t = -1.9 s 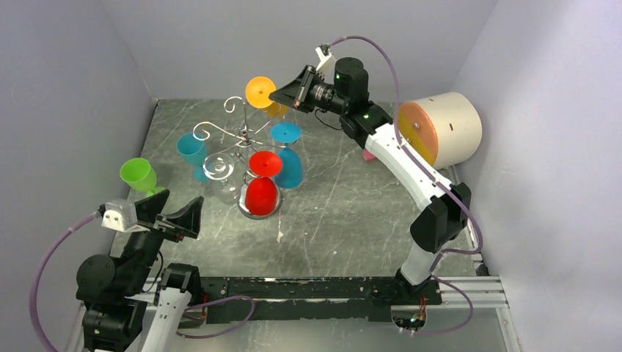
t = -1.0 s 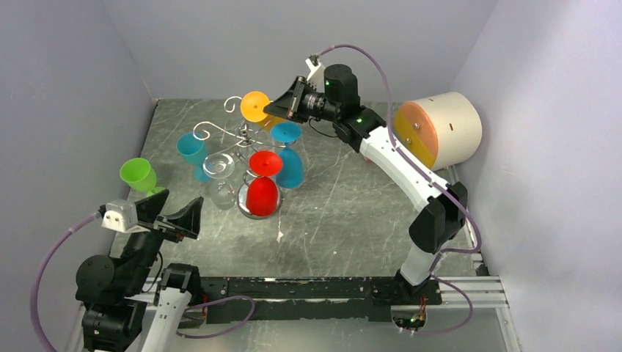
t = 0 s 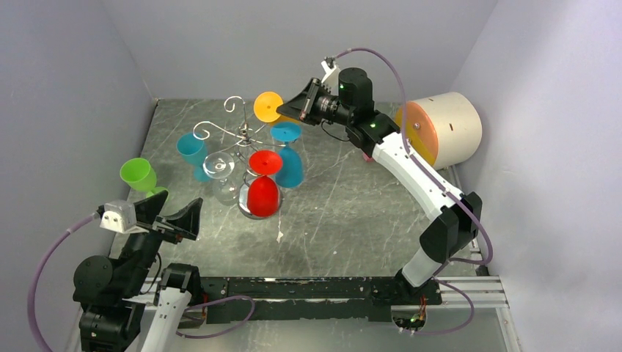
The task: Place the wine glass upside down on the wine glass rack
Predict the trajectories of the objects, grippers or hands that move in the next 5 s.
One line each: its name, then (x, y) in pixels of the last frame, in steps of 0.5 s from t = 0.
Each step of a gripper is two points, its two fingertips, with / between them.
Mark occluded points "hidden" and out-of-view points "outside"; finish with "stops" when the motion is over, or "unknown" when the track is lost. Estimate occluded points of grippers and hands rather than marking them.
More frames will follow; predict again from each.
orange wine glass: (279, 114) (282, 108) (284, 113) (274, 119) (269, 124) stops
robot's left gripper: (167, 190)/(199, 197) (168, 189)/(200, 195) (169, 189)/(200, 195) (169, 189)/(200, 194) (160, 184)/(192, 185) (136, 173)/(168, 159) (139, 153)/(167, 131) (137, 191)/(144, 171) (126, 202)/(129, 179) (129, 199)/(132, 179) (134, 195)/(134, 193)
robot's right gripper: (278, 110)/(279, 110) (283, 103)/(283, 103) (284, 102)/(285, 102) (284, 99)/(286, 101) (285, 102)/(294, 109) (310, 123)/(327, 126) (334, 154)/(352, 150) (340, 165)/(359, 159) stops

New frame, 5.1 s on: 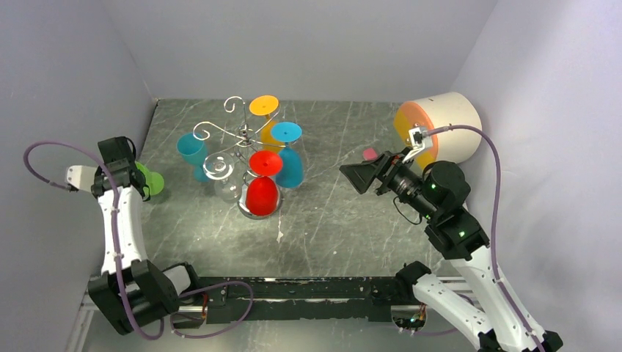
green wine glass: (141, 179) (124, 147) (136, 119) (174, 123) (212, 127) (216, 129) (220, 127) (229, 105) (236, 77) (226, 86) (199, 118)
robot's left gripper: (129, 191)/(129, 191) (112, 165)/(112, 165) (123, 134)/(123, 134) (163, 114)/(163, 114) (188, 124)/(188, 124) (190, 126)/(190, 126) (192, 128)/(193, 129) (185, 128)/(203, 140) (196, 137)/(210, 151) (194, 112)/(201, 118) (195, 99)/(197, 102)
robot's right gripper: (342, 165)/(362, 161) (345, 160)/(368, 157) (337, 151)/(353, 144) (334, 114)/(354, 102) (298, 109)/(307, 103) (264, 115)/(272, 108) (263, 113)/(263, 112) (282, 80)/(283, 80) (282, 59)/(283, 59) (263, 71)/(263, 71) (215, 116)/(215, 116)

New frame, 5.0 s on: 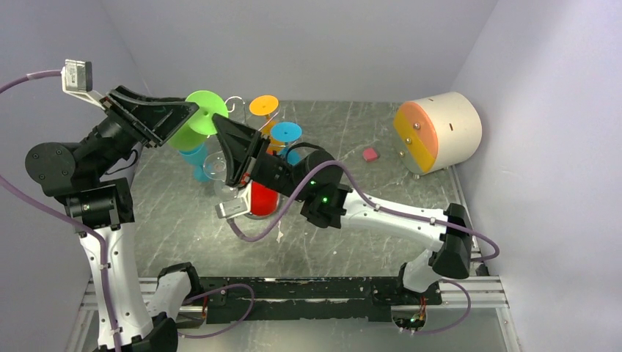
green wine glass: (196, 122) (200, 109) (198, 100) (195, 91) (200, 96) (206, 108) (213, 114) (222, 115) (226, 114) stops
robot's left gripper: (196, 101)/(197, 104) (198, 108)/(198, 108) (193, 104)/(194, 104) (191, 86)/(191, 86) (199, 92)/(199, 92) (206, 102)/(206, 102) (214, 109)/(214, 108) (222, 108)/(222, 108) (226, 108)/(226, 108) stops
robot's right gripper: (212, 117)/(212, 117) (207, 118)/(207, 118) (227, 129)/(237, 105) (254, 171)/(275, 133) (293, 193)/(317, 149) (302, 197)/(325, 154) (295, 196)/(318, 153) (298, 195)/(321, 151) (297, 195)/(320, 151) (295, 198)/(316, 154) (292, 197)/(313, 152)

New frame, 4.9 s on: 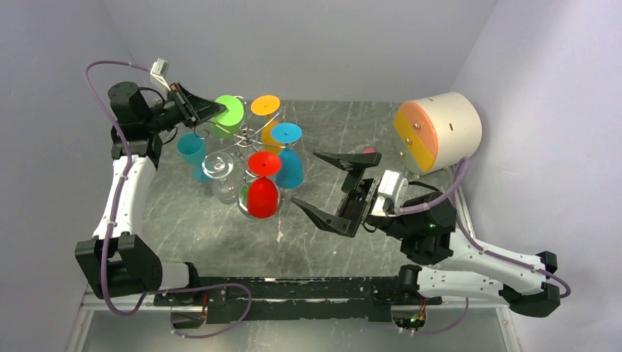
green wine glass: (227, 117) (232, 118) (234, 114) (234, 109) (231, 103) (229, 107) (230, 118) (236, 120) stops
robot's left gripper: (226, 109)/(226, 109) (234, 111)/(234, 111) (235, 105)/(235, 105) (233, 100)/(234, 100) (232, 93)/(232, 93) (228, 96)/(228, 95) (224, 100)/(226, 98) (206, 104)/(216, 98) (168, 122)/(192, 105) (166, 156)/(185, 141) (178, 159)/(187, 152)
robot's right gripper: (293, 197)/(314, 152) (292, 196)/(314, 151) (301, 196)/(323, 150) (302, 196)/(323, 150) (300, 197)/(321, 151) (303, 197)/(324, 150) (302, 197)/(323, 151) (300, 199)/(320, 154) (304, 197)/(325, 155) (305, 189)/(331, 156) (313, 182)/(342, 158)

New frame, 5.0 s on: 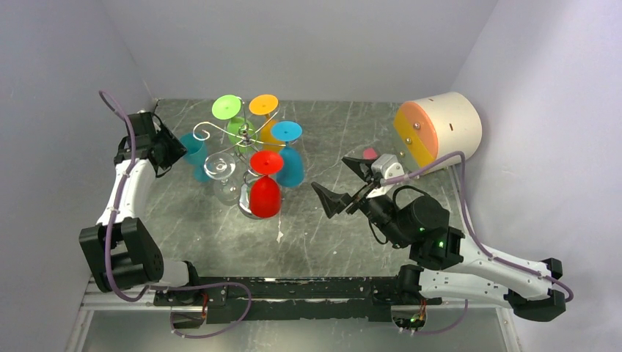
turquoise wine glass: (194, 155) (195, 150) (175, 133) (153, 111) (183, 103) (212, 123) (218, 129) (221, 134) (224, 137) (225, 140) (230, 143)
robot's left gripper: (177, 159)/(186, 151) (183, 156)/(184, 155) (161, 147)/(161, 147) (132, 123)/(132, 122) (155, 115)/(156, 115) (180, 131)/(180, 131) (188, 139)/(188, 139) (190, 141)/(191, 141) (191, 142)/(191, 143) stops
robot's right gripper: (313, 181)/(342, 157) (320, 179)/(349, 158) (313, 179)/(340, 159) (307, 172)/(334, 151) (281, 156)/(295, 142) (263, 137)/(274, 128) (262, 125)/(270, 119) (267, 121)/(267, 120) (285, 130)/(304, 114) (273, 137)/(290, 122) (271, 129)/(281, 121)

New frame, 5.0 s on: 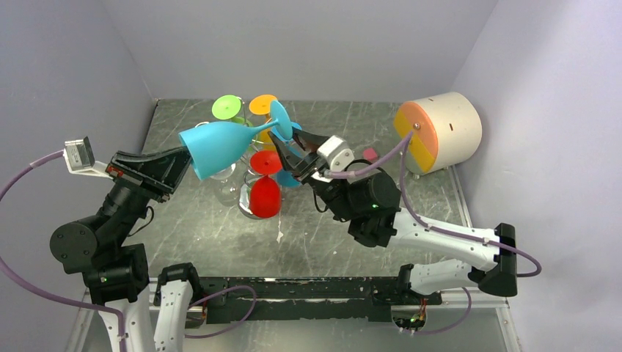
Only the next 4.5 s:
turquoise wine glass: (230, 143) (235, 138) (250, 96) (226, 101) (198, 136) (197, 145) (190, 136) (178, 132) (185, 150) (200, 158)
robot's left gripper: (195, 145)/(195, 146) (193, 145)/(196, 147) (180, 144)/(190, 145) (182, 160)/(189, 168) (187, 150)/(191, 158) (185, 146)/(186, 146) (184, 139)/(184, 139) (162, 122)/(162, 122) (178, 137)/(179, 137) (195, 143)/(195, 143)
robot's right gripper: (269, 130)/(280, 121) (284, 116)/(285, 116) (313, 76)/(314, 76) (266, 87)/(267, 87) (212, 138)/(212, 138) (204, 152)/(204, 151) (219, 155)/(223, 148) (243, 171)/(264, 148) (280, 168)/(318, 139) (286, 170)/(322, 141)

